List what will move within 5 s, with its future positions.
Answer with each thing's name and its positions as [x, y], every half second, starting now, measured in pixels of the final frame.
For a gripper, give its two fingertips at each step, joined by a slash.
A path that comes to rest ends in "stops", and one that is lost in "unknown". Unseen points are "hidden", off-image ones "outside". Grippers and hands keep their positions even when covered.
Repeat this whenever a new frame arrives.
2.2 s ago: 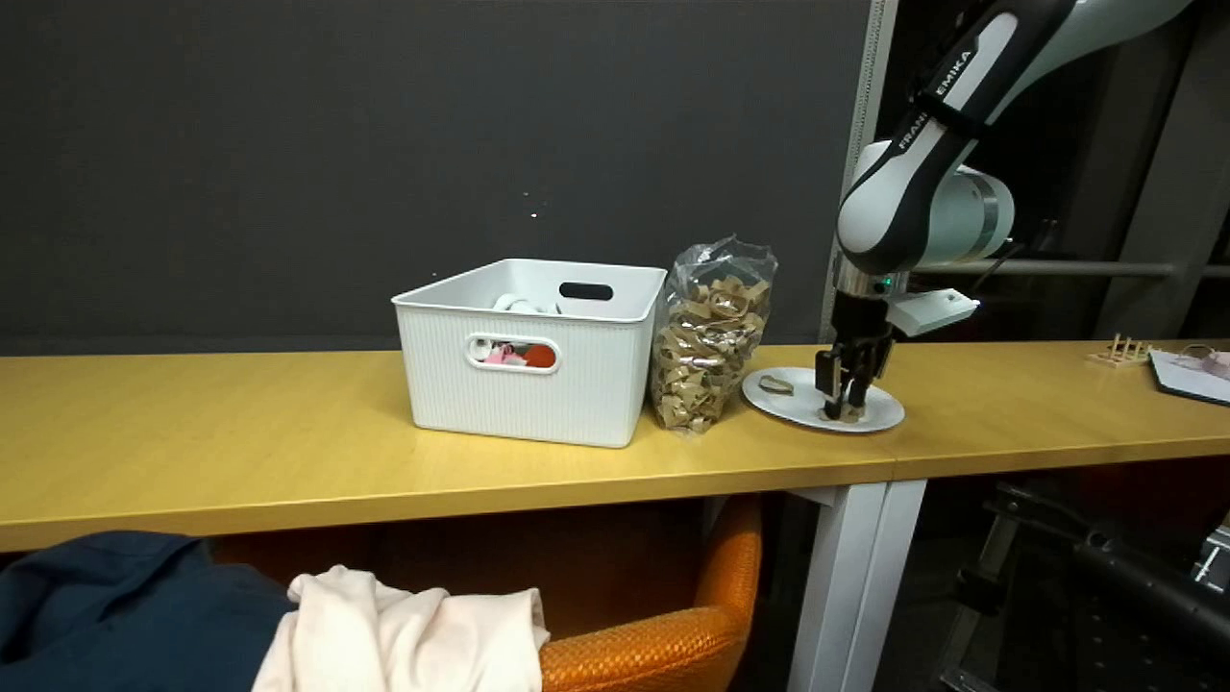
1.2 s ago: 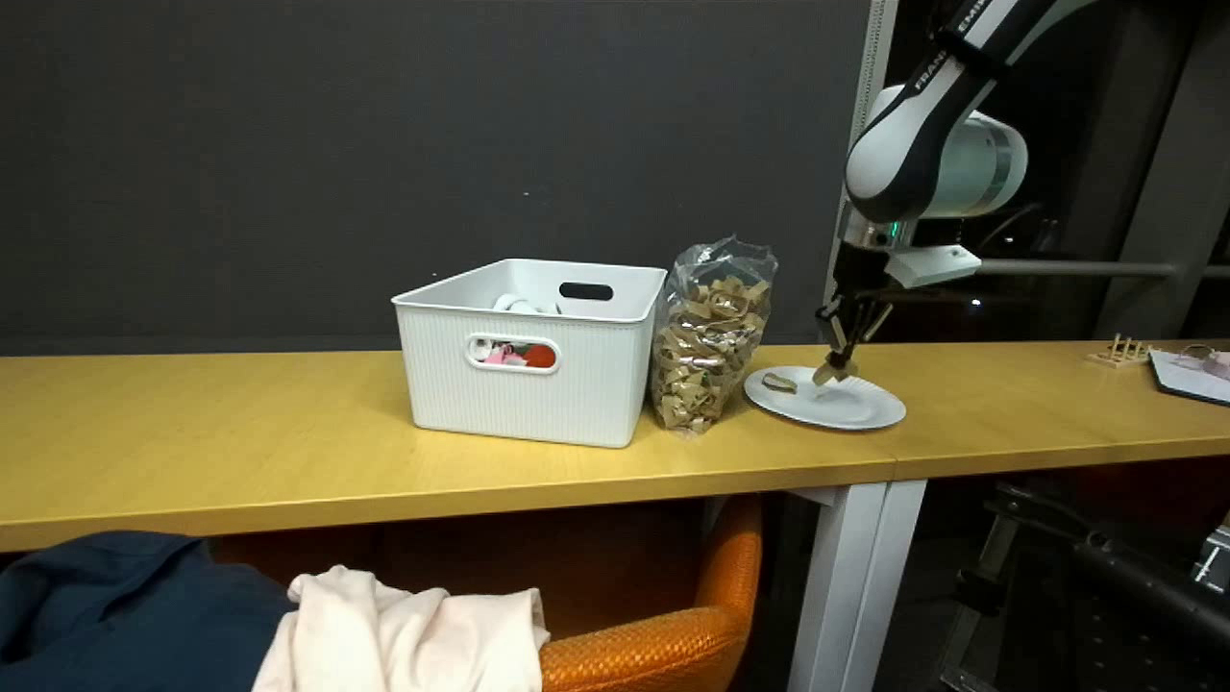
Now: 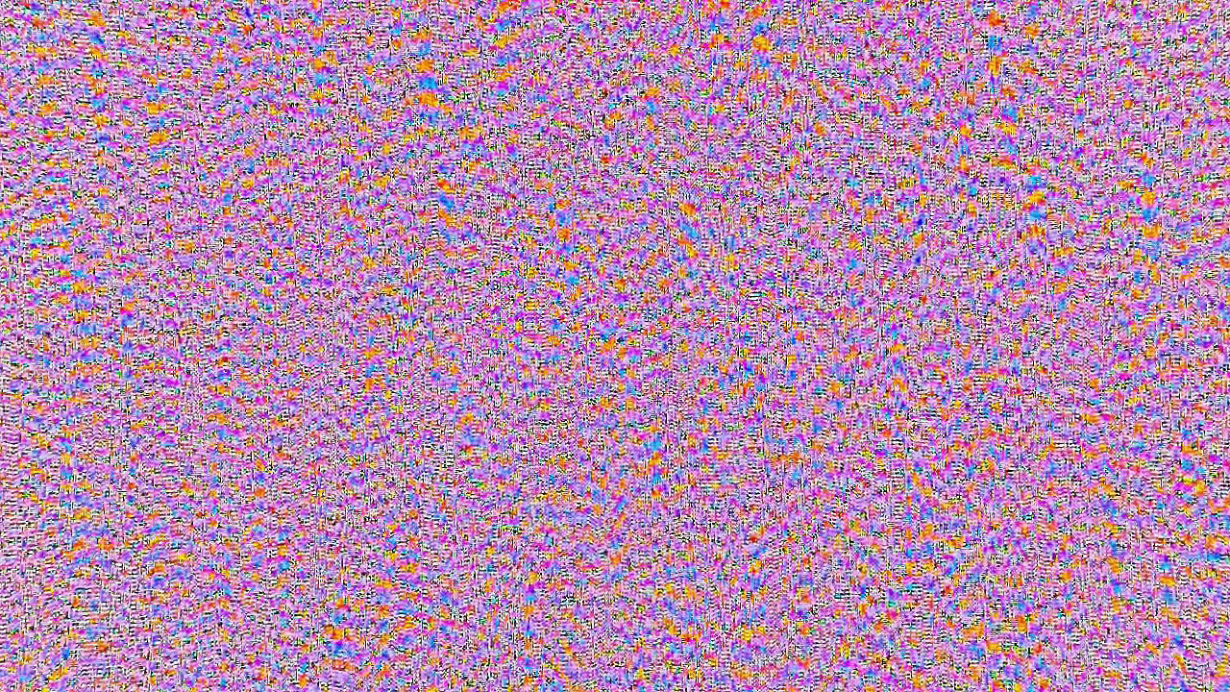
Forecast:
gripper: [771, 219]/[769, 220] [754, 235]/[753, 236] [728, 234]/[727, 236] [726, 225]/[709, 240] [744, 196]/[709, 224] [816, 191]/[777, 215] [891, 228]/[853, 247] [873, 269]/[842, 286] [832, 316]/[807, 336] [809, 356]/[788, 379] [792, 357]/[773, 381]

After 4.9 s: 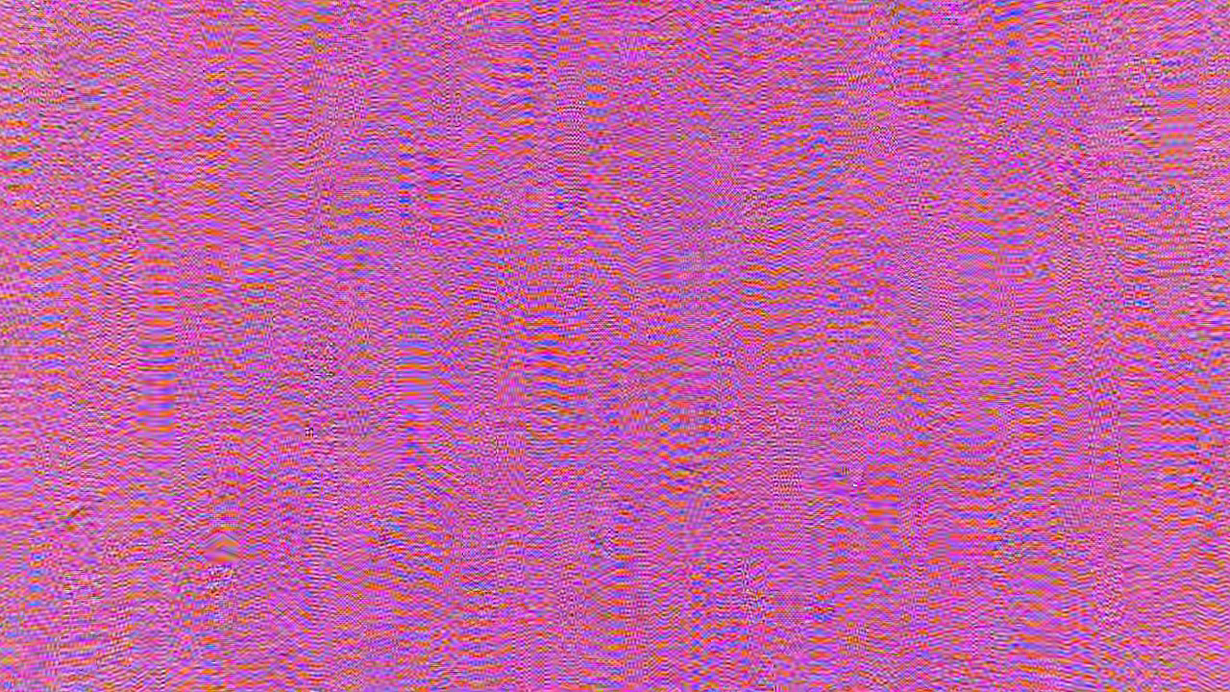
gripper: [794, 357]/[775, 381] [781, 356]/[763, 380] [772, 362]/[754, 386] [773, 364]/[755, 388] [776, 375]/[764, 391] [778, 378]/[777, 380] [791, 355]/[791, 355] [815, 280]/[815, 280] [787, 205]/[786, 205] [732, 226]/[731, 226] [729, 240]/[722, 246]

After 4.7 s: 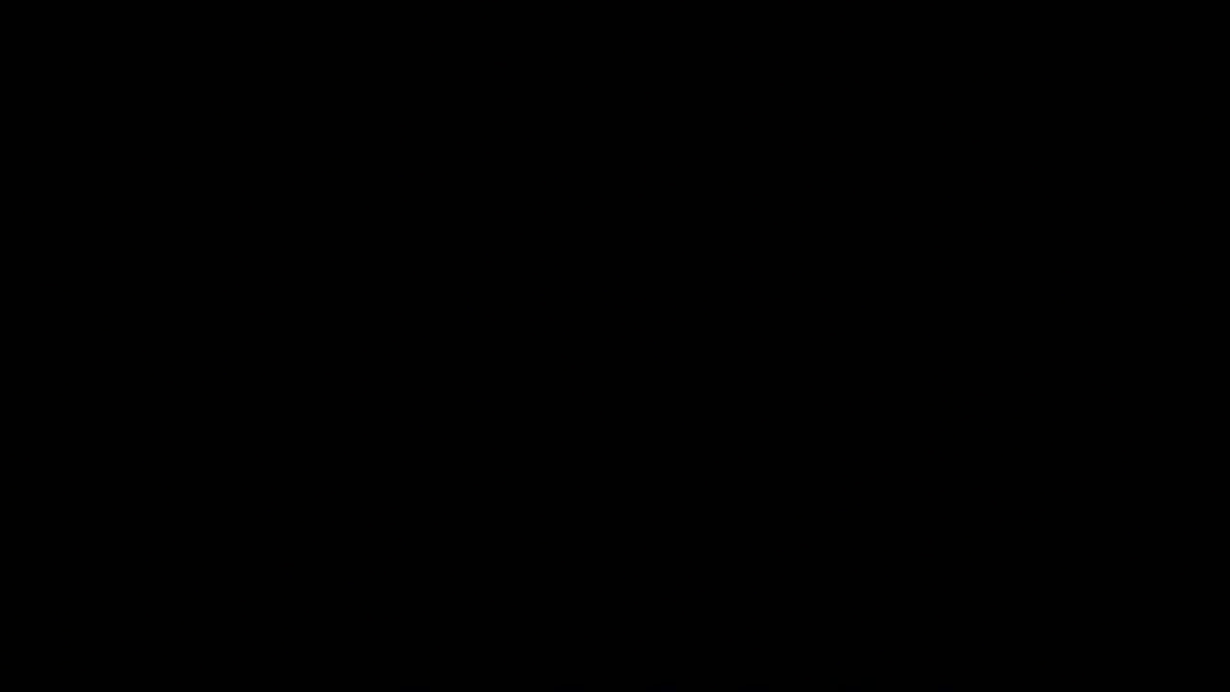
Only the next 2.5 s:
gripper: [726, 234]/[726, 234] [732, 237]/[720, 248] [742, 205]/[713, 230] [773, 181]/[737, 203] [840, 177]/[799, 198] [881, 193]/[841, 211]

